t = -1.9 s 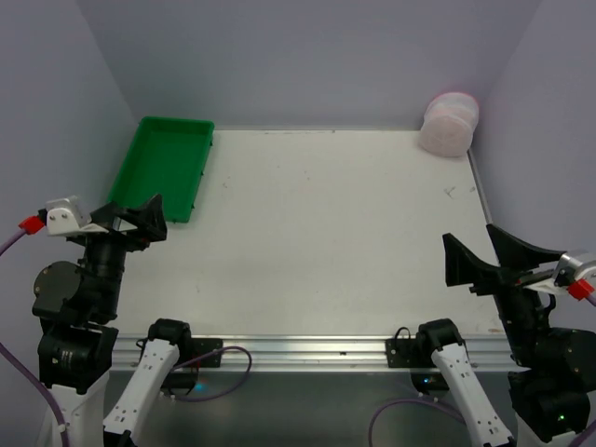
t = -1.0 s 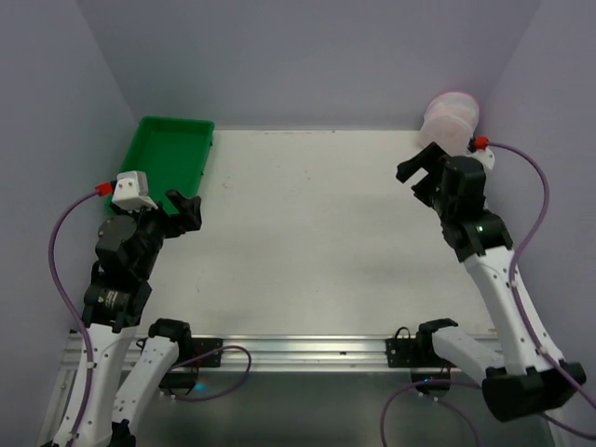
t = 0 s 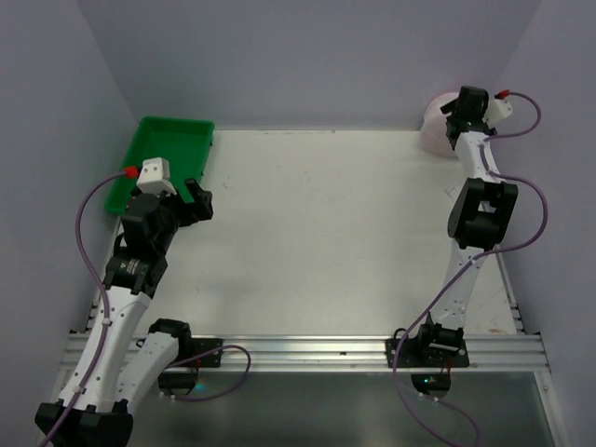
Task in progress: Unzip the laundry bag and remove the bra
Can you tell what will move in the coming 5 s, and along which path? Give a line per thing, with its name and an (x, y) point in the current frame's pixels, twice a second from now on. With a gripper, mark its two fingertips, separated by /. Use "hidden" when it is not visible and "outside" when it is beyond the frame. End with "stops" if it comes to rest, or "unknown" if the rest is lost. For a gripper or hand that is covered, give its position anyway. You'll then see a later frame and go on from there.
white mesh laundry bag with pink zipper: (449, 125) (443, 123) (388, 134) (294, 219) (292, 232) (292, 243) (292, 242) (256, 245) (272, 250) (272, 253) (275, 258)
robot's left gripper: (175, 197)/(209, 192) (182, 203)/(215, 198) (188, 210)/(220, 206) (193, 219)/(224, 217) (193, 224)/(224, 222) (180, 225)/(212, 220) (178, 227)/(210, 221) (189, 221)/(219, 220) (206, 227)/(233, 228) (230, 218)/(251, 224) (251, 222)/(265, 236)
robot's right gripper: (451, 112)/(464, 136) (453, 119)/(454, 121) (401, 134)/(401, 134) (309, 205)/(309, 205) (312, 218)/(341, 209) (259, 228)/(290, 218) (270, 239)/(271, 238) (261, 232)/(261, 232) (275, 248)/(275, 248) (275, 252)/(275, 252) (281, 249)/(281, 249)

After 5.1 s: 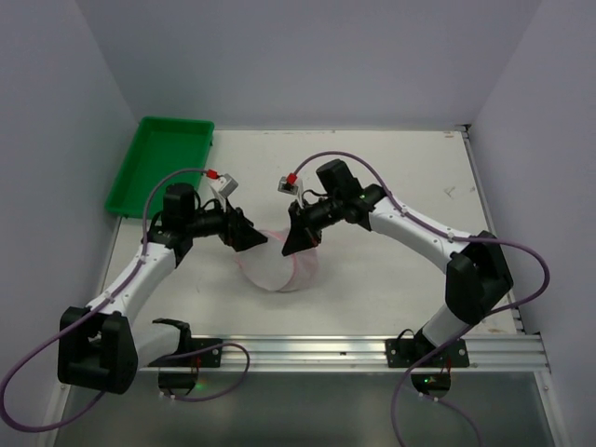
white mesh laundry bag with pink zipper: (277, 260) (284, 252) (282, 245) (288, 235) (290, 233) (290, 233) (290, 233) (294, 231) (299, 229) (291, 233) (294, 237)
robot's left gripper: (254, 225)/(267, 238) (265, 240)/(266, 241) (265, 243)/(265, 243) (274, 230)/(274, 230) (276, 227)/(276, 227) (276, 227)/(276, 227) (277, 228)/(277, 228) (277, 233)/(277, 233) (278, 214)/(282, 213) (251, 230)/(270, 215) (273, 245)/(275, 243)
robot's right gripper: (283, 252)/(283, 252) (293, 235)/(293, 234) (307, 219)/(327, 202) (303, 261)/(315, 252) (297, 264)/(303, 260) (288, 261)/(294, 256) (291, 258)/(291, 258) (313, 255)/(313, 255) (317, 254)/(317, 254) (287, 252)/(287, 252) (283, 255)/(283, 255)

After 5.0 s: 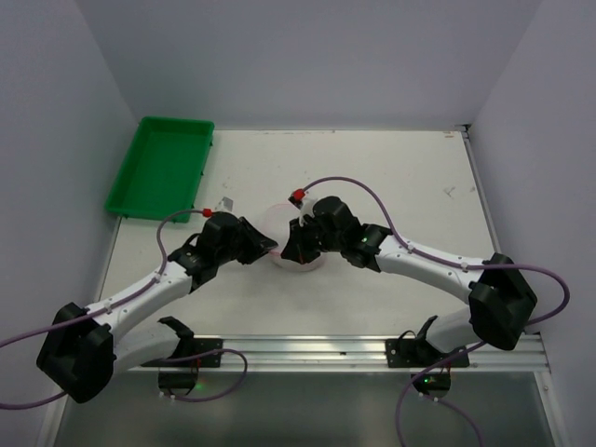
robot's left gripper: (271, 246)/(275, 243) (276, 228)/(276, 228) (258, 201)/(284, 195) (285, 234)/(286, 234) (282, 218)/(282, 218) (254, 196)/(280, 189) (277, 229)/(290, 224) (284, 220)/(284, 220) (267, 203)/(290, 198) (265, 230)/(285, 222) (280, 226)/(280, 226)
robot's right gripper: (282, 255)/(282, 255) (319, 250)/(319, 250) (283, 250)/(283, 250) (280, 249)/(280, 249) (321, 251)/(321, 251) (290, 245)/(290, 245) (281, 247)/(281, 247) (295, 249)/(295, 249) (303, 252)/(303, 252) (279, 245)/(279, 245) (298, 258)/(298, 258)

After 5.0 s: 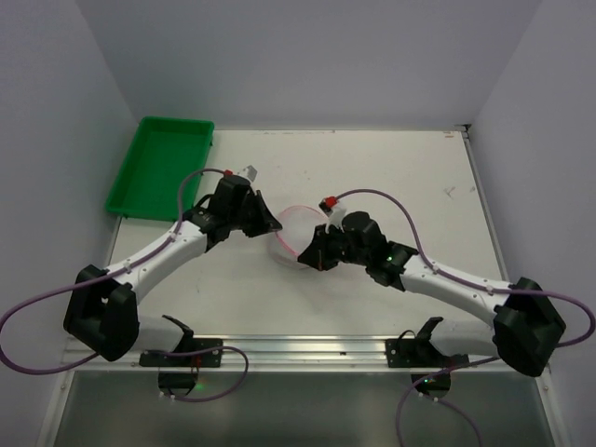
white mesh laundry bag with pink zipper: (301, 237) (298, 239) (298, 239) (298, 240) (299, 241) (299, 241) (298, 241) (301, 243) (311, 248) stops
robot's left gripper: (280, 226)/(280, 226) (263, 256)/(281, 247) (237, 236)/(259, 224) (254, 241)/(270, 233) (264, 244)/(269, 242) (266, 244)/(266, 244) (265, 242)/(265, 242) (261, 248)/(261, 248) (261, 249)/(261, 249) (260, 254)/(260, 254) (260, 254)/(260, 254)
robot's right gripper: (299, 258)/(299, 258) (325, 262)/(334, 260) (292, 233)/(311, 222) (272, 237)/(291, 228) (272, 237)/(288, 230) (271, 237)/(287, 230) (284, 234)/(284, 234) (354, 228)/(369, 229) (345, 246)/(373, 253) (315, 244)/(336, 252) (315, 246)/(324, 250)

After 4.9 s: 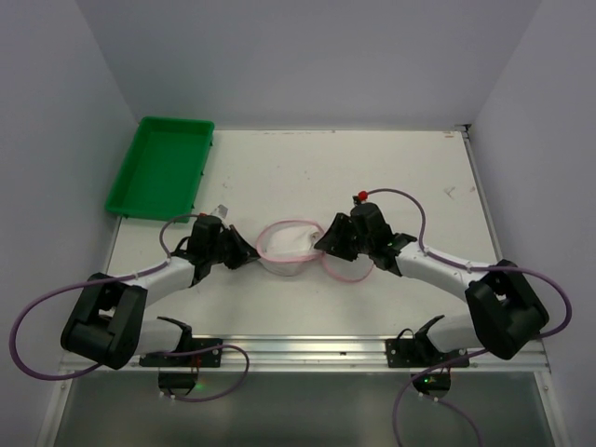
white bra: (291, 242) (291, 242) (290, 238) (288, 239) (288, 240) (288, 242) (288, 246) (288, 242) (296, 217) (262, 164) (174, 100)
robot's left gripper: (260, 254)/(260, 254) (260, 253)/(260, 253) (229, 214)/(253, 203) (285, 212)/(311, 213) (290, 225)/(317, 230) (290, 228)/(312, 233) (300, 236)/(300, 236) (298, 225)/(298, 225) (296, 202)/(296, 202) (238, 107)/(238, 107) (152, 38)/(152, 38)
robot's right gripper: (316, 246)/(326, 250) (318, 249)/(318, 249) (318, 242)/(318, 242) stops

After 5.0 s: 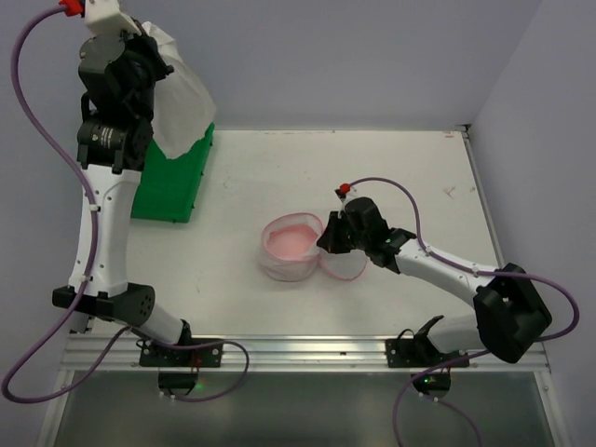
white bra: (175, 95) (156, 162) (140, 151) (146, 165) (162, 175) (169, 173) stops
robot's left gripper: (152, 38)/(152, 38) (136, 113)/(136, 113) (112, 93)/(112, 93) (141, 131)/(141, 131) (165, 135)/(165, 135) (158, 132)/(185, 138) (222, 119)/(258, 122) (297, 219)/(319, 225) (281, 250)/(309, 257) (294, 256)/(305, 258) (288, 257)/(299, 259)
robot's right gripper: (318, 242)/(318, 242) (317, 250)/(317, 250) (316, 252)/(316, 252) (314, 253)/(314, 253) (313, 255)/(313, 255) (313, 257)/(313, 257) (313, 253)/(313, 253) (313, 248)/(313, 248) (315, 247)/(315, 247) (318, 253)/(318, 253) (318, 255)/(318, 255)

